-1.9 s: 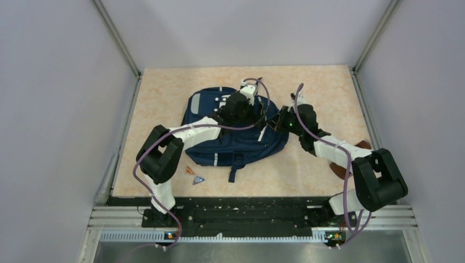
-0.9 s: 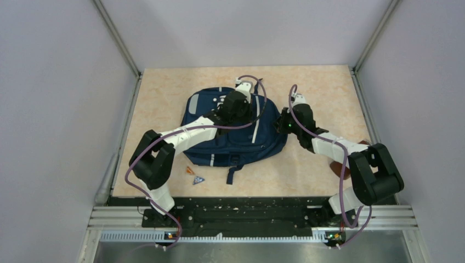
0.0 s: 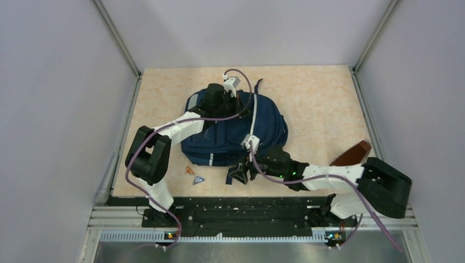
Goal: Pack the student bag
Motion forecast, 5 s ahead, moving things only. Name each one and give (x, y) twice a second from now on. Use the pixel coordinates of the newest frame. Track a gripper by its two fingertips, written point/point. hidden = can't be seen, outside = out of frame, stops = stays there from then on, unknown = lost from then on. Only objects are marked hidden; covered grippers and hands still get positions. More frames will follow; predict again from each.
small blue triangular piece: (198, 179) (198, 179) (198, 180) (197, 180) (197, 177) (205, 170) (213, 163) (229, 144) (241, 124) (249, 111) (247, 110)
robot's right gripper: (229, 174)/(234, 164) (204, 183)/(205, 172) (198, 185)/(198, 174) (196, 182)/(196, 174) (195, 177)/(195, 176) (200, 177)/(200, 177) (214, 164)/(214, 164) (252, 138)/(252, 138) (255, 120)/(255, 120) (251, 111)/(251, 111) (247, 109)/(247, 109)

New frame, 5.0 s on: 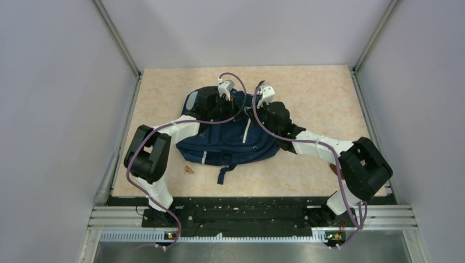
robot's left gripper: (246, 114)/(246, 114) (246, 114)/(246, 114) (246, 114)/(246, 114) (245, 113)/(245, 113) (244, 113)/(244, 113) (244, 113)/(244, 113) (244, 113)/(244, 113) (244, 113)/(244, 113) (243, 113)/(243, 113) (237, 111)/(241, 112) (202, 131)/(214, 130)
robot's right gripper: (247, 109)/(247, 109) (251, 113)/(251, 113) (254, 116)/(254, 116) (251, 117)/(251, 117) (248, 112)/(248, 112) (243, 111)/(244, 111) (252, 117)/(260, 115) (258, 118)/(269, 116) (259, 117)/(259, 117) stops

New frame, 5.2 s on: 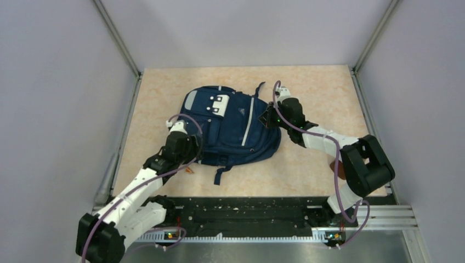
small orange triangular piece: (189, 170) hidden hidden hidden (189, 170) (189, 169) (190, 168) (191, 167) (191, 167) (191, 167) (198, 160)
robot's left gripper: (189, 154)/(202, 151) (186, 171)/(197, 165) (180, 169)/(191, 161) (183, 168)/(189, 164) (180, 169)/(187, 163) (183, 172)/(188, 167) (185, 168)/(185, 167) (183, 170)/(186, 167) (186, 168)/(188, 166) (188, 168)/(189, 167) (189, 161)/(189, 161)
robot's right gripper: (260, 117)/(260, 117) (260, 117)/(260, 117) (259, 117)/(260, 117) (259, 117)/(260, 117) (259, 117)/(260, 117) (259, 117)/(259, 117) (259, 117)/(259, 117) (260, 118)/(260, 118) (260, 118)/(260, 118) (260, 118)/(260, 118) (261, 116)/(270, 115)

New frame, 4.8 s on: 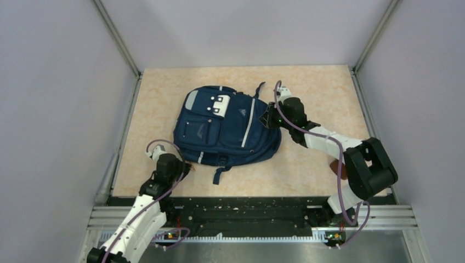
small orange triangular piece: (191, 167) (206, 151) (223, 144) (231, 143) (238, 141) (242, 135) (250, 128) (264, 121) (267, 121) (260, 122) (251, 119)
robot's left gripper: (189, 165)/(189, 165) (202, 152)/(202, 152) (221, 142)/(221, 142) (232, 140)/(232, 140) (235, 138)/(235, 138) (236, 136)/(236, 136) (224, 129)/(235, 134) (238, 114)/(250, 117) (240, 116)/(246, 118) (243, 118)/(243, 118) (241, 118)/(241, 118)
robot's right gripper: (260, 118)/(261, 118) (259, 118)/(267, 115) (238, 135)/(242, 132) (235, 135)/(238, 131) (236, 134)/(237, 132) (237, 130)/(237, 130) (260, 112)/(261, 112) (270, 110)/(270, 110) (271, 114)/(271, 114) (262, 113)/(263, 113) (253, 113)/(253, 113)

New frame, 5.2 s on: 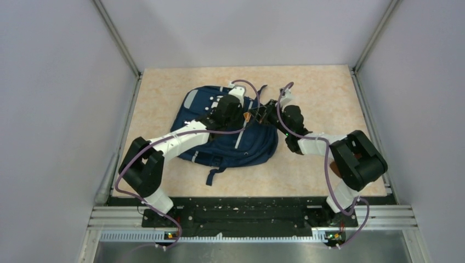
small orange triangular piece: (247, 116) (243, 117) (241, 118) hidden hidden hidden hidden (236, 121) (236, 121) hidden hidden
robot's left gripper: (241, 118)/(241, 118) (240, 117)/(240, 117) (239, 117)/(239, 117) (229, 111)/(241, 114) (208, 138)/(221, 136) (205, 140)/(216, 137) (206, 142)/(217, 138) (209, 145)/(220, 141) (216, 145)/(222, 143) (217, 144)/(220, 143) (218, 144)/(218, 143)
robot's right gripper: (249, 110)/(250, 110) (245, 111)/(246, 111) (241, 112)/(241, 112) (247, 111)/(255, 111) (247, 125)/(253, 123) (242, 119)/(250, 118) (237, 119)/(242, 117) (241, 119)/(250, 116) (237, 139)/(241, 130) (228, 146)/(229, 137) (231, 141)/(231, 140)

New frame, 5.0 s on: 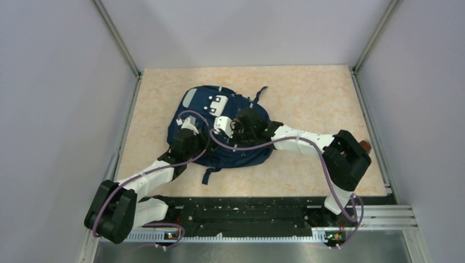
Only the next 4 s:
robot's left gripper: (218, 143)/(218, 143) (215, 141)/(215, 141) (213, 141)/(213, 141) (210, 141)/(211, 140) (190, 139)/(206, 134) (163, 112)/(182, 106) (154, 113)/(175, 109) (157, 120)/(180, 119) (153, 128)/(177, 127)
robot's right gripper: (231, 140)/(231, 140) (235, 126)/(235, 125) (245, 102)/(246, 102) (246, 99)/(247, 98) (269, 98)/(283, 93) (325, 104)/(343, 106) (335, 106)/(355, 109) stops

